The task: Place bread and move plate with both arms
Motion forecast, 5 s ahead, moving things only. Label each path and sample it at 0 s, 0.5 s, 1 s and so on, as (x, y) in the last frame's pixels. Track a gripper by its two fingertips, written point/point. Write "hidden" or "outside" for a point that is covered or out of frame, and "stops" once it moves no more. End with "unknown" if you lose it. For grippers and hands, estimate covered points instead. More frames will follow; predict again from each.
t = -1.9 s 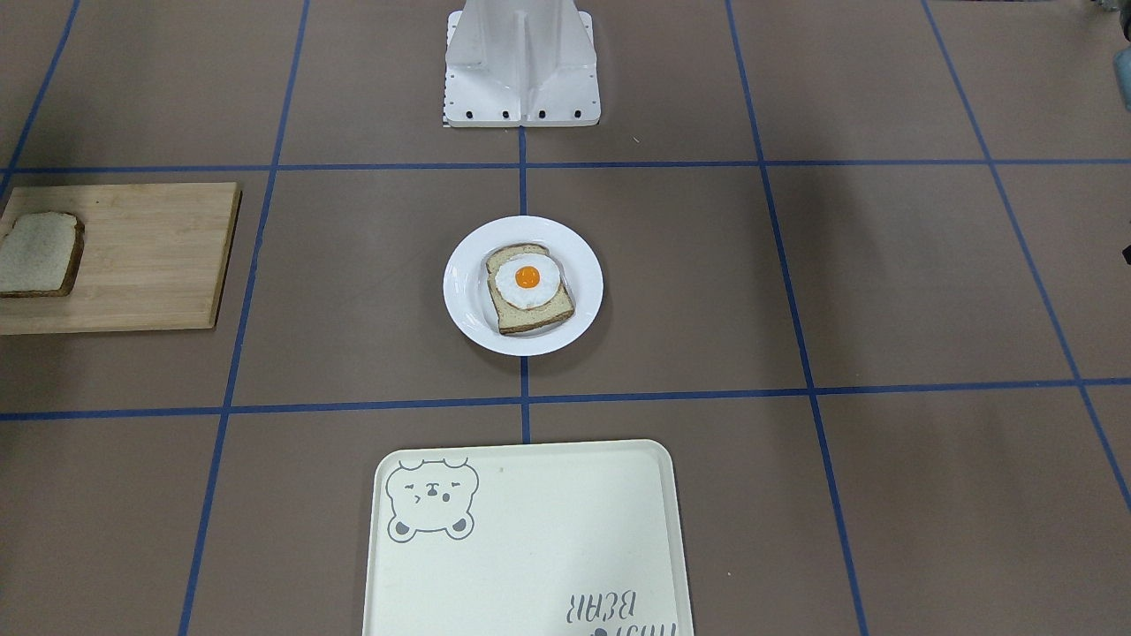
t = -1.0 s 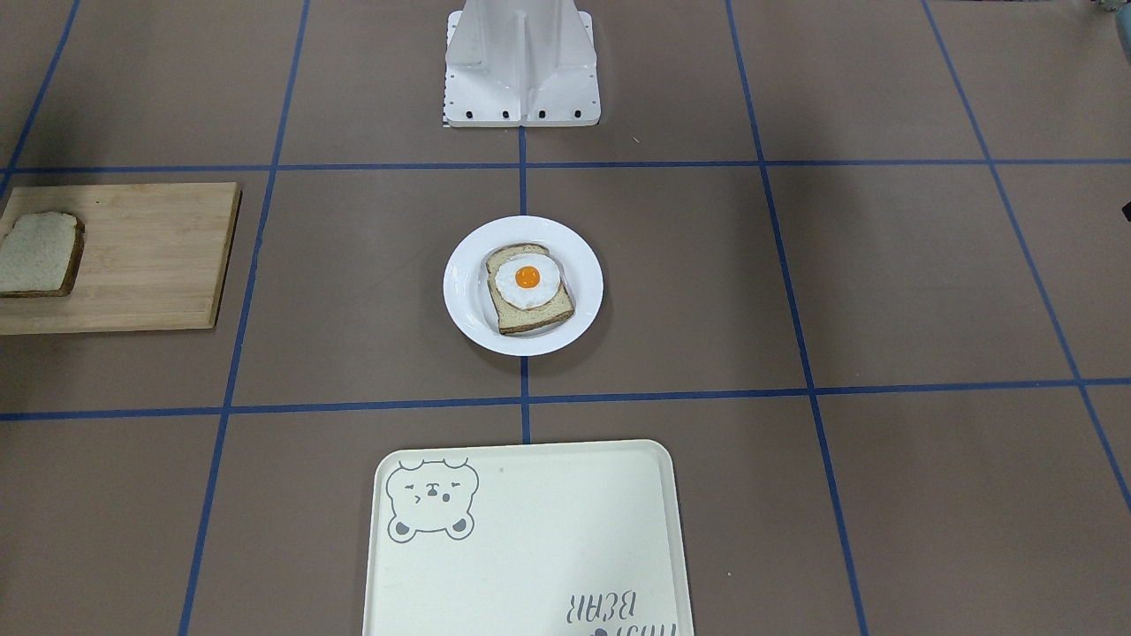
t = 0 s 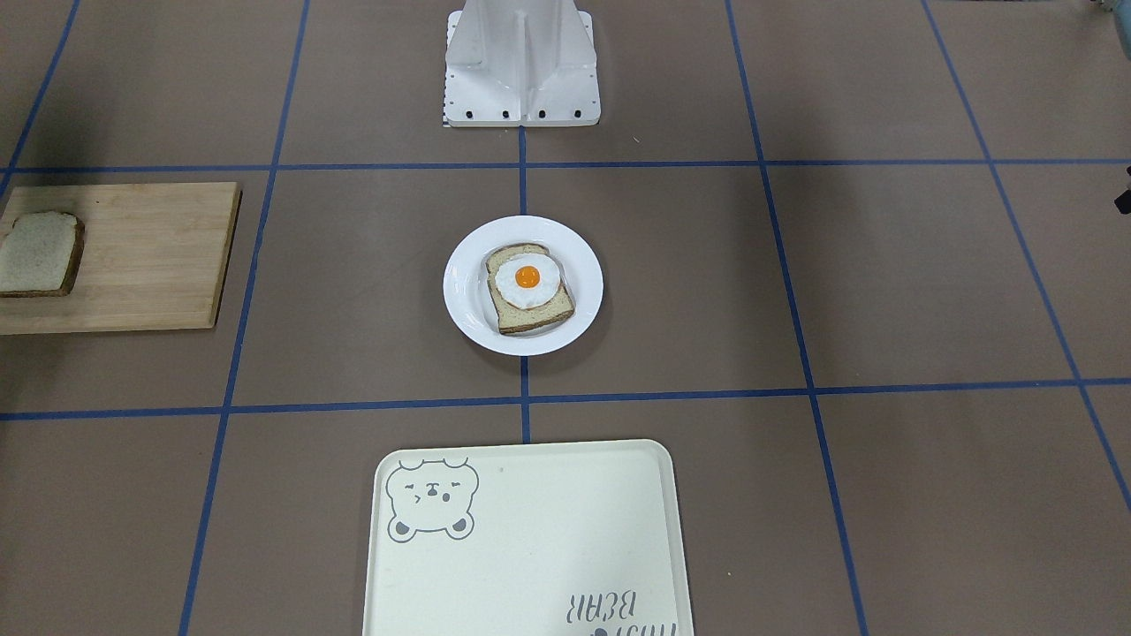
robot's right gripper: outside outside (1, 259)/outside (9, 262)/outside (9, 266)/outside (14, 273)/outside (7, 282)/outside stops

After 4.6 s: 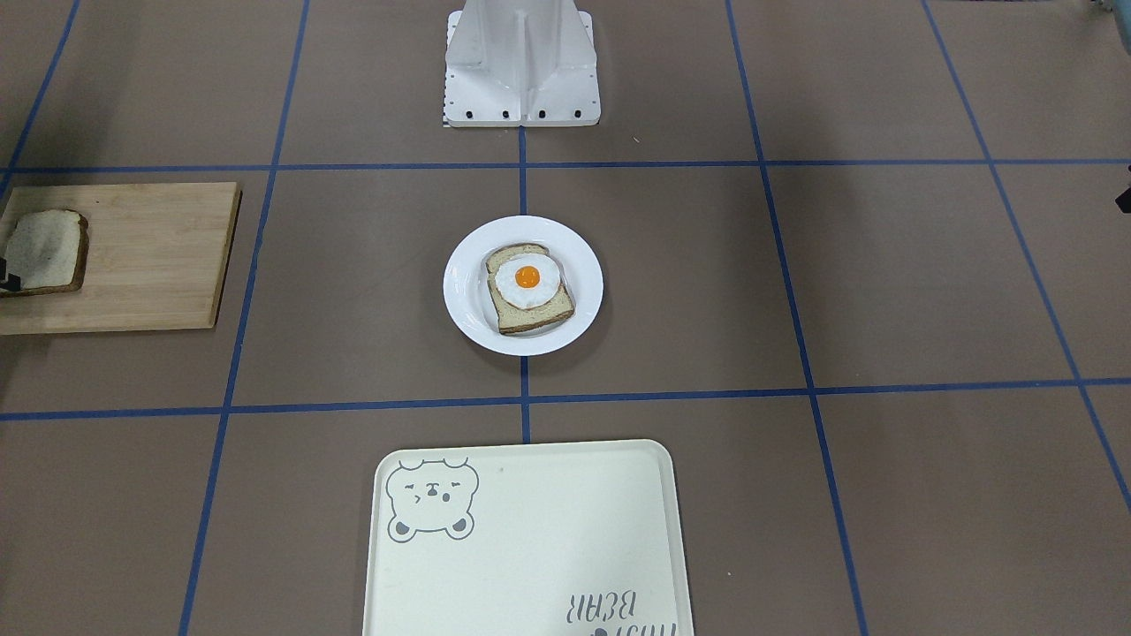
plain bread slice: (44, 251) (47, 252) (50, 254) (66, 256) (95, 259) (125, 262) (209, 258) (365, 246) (459, 244) (489, 251) (518, 258)
robot's right gripper: (13, 285)/outside (12, 285)/outside (0, 289)/outside outside outside (31, 255)/(30, 256) (170, 252)/(168, 252) (357, 226)/(355, 226) (447, 236)/(445, 237) (487, 246)/(486, 247) (496, 248)/(494, 249)

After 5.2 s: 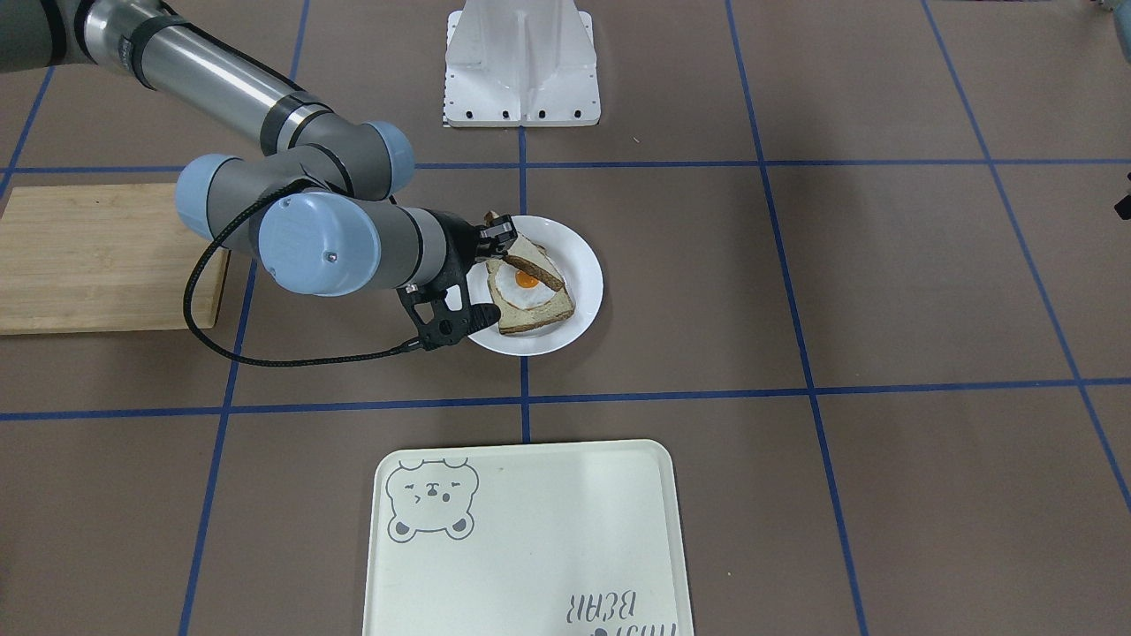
robot's left gripper: outside/(1121, 215) outside/(1121, 214) outside/(1121, 214) outside/(1122, 214) outside/(1122, 215) outside/(1123, 216) outside/(1124, 219) outside/(1119, 218) outside/(1113, 217) (1123, 231)/(1073, 230) (966, 261)/(919, 257)
robot's right gripper: (497, 248)/(495, 248) (501, 243)/(500, 244) (506, 237)/(504, 238) (512, 233)/(511, 234) (508, 241)/(507, 242) (512, 251)/(510, 252) (503, 275)/(502, 276) (497, 286)/(493, 289) (505, 287)/(476, 301) (423, 312)/(362, 330) (270, 353)/(205, 365)

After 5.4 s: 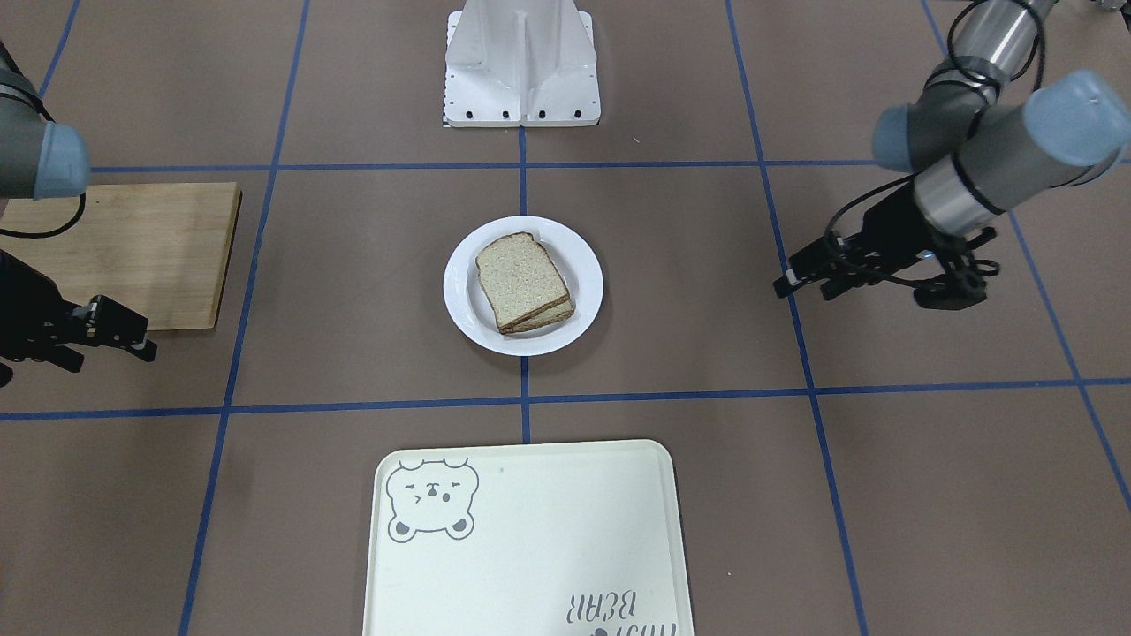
plain bread slice: (523, 281) (523, 281) (523, 281) (523, 281) (523, 281) (523, 281) (514, 282) (500, 283) (487, 284) (492, 348) (506, 447)
round white plate: (523, 284) (523, 284) (523, 284) (523, 284) (523, 284) (523, 284) (515, 286) (504, 287) (493, 289) (499, 351) (514, 446)
bread slice with fried egg: (528, 288) (528, 288) (528, 288) (528, 288) (528, 288) (528, 288) (521, 289) (510, 291) (499, 293) (505, 353) (520, 445)
robot's left gripper: (817, 295)/(774, 291) (670, 283)/(639, 276) (622, 263)/(599, 253) (604, 263)/(585, 256) (593, 263)/(577, 257) (586, 264)/(572, 259) (575, 264)/(563, 260) (566, 260)/(564, 260) (551, 251)/(550, 250) (528, 286)/(527, 285) (527, 378)/(526, 378)
robot's right gripper: (150, 354)/(81, 364) (77, 316)/(7, 327) (70, 303)/(1, 314) (68, 301)/outside (67, 300)/outside (69, 301)/outside (69, 301)/(0, 311) (69, 301)/(1, 311) (70, 302)/(1, 312) (70, 301)/(1, 311) (67, 291)/outside

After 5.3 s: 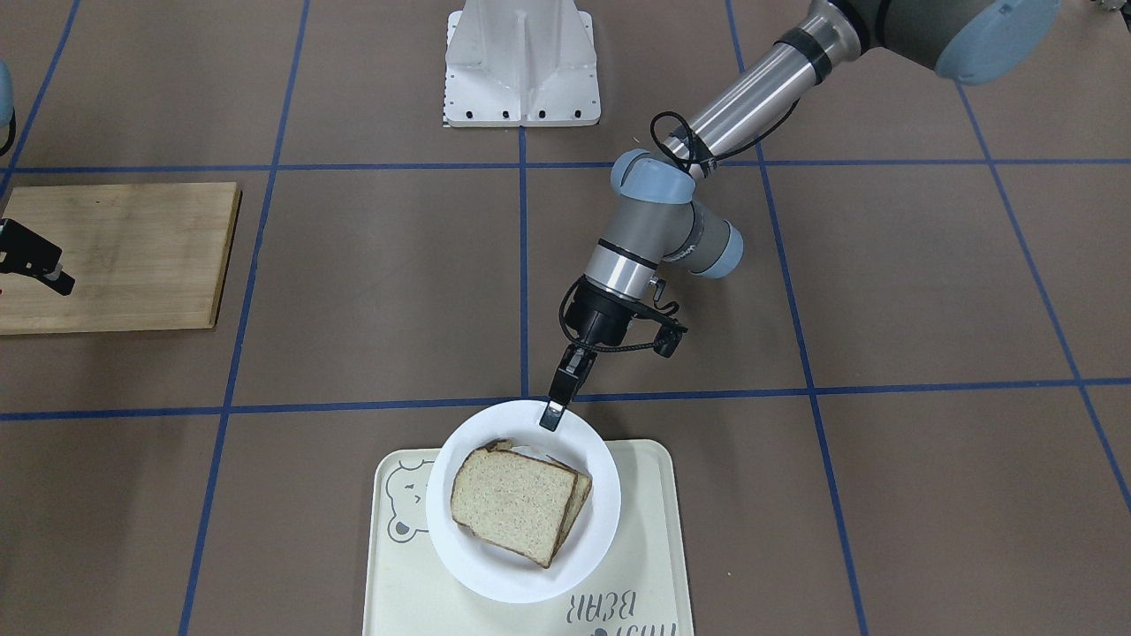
plain bread slice: (514, 504) (479, 530) (455, 547) stops
round white plate: (523, 500) (489, 523) (467, 538) stops
bread slice with fried egg: (528, 498) (495, 521) (472, 536) stops
robot's left gripper: (545, 424)/(544, 424) (505, 457)/(504, 458) (487, 461)/(486, 463) (497, 430)/(482, 445) (598, 370)/(579, 380) (789, 366)/(757, 362) (1057, 404)/(977, 402) outside/(1083, 357) (1079, 271)/(1002, 262) (1035, 246)/(973, 234) (1031, 243)/(972, 231)
robot's right gripper: (66, 289)/outside (65, 288)/outside (64, 288)/outside (63, 288)/outside (63, 291)/outside (52, 294)/outside (11, 304)/outside outside outside (1, 259)/outside (12, 256)/outside

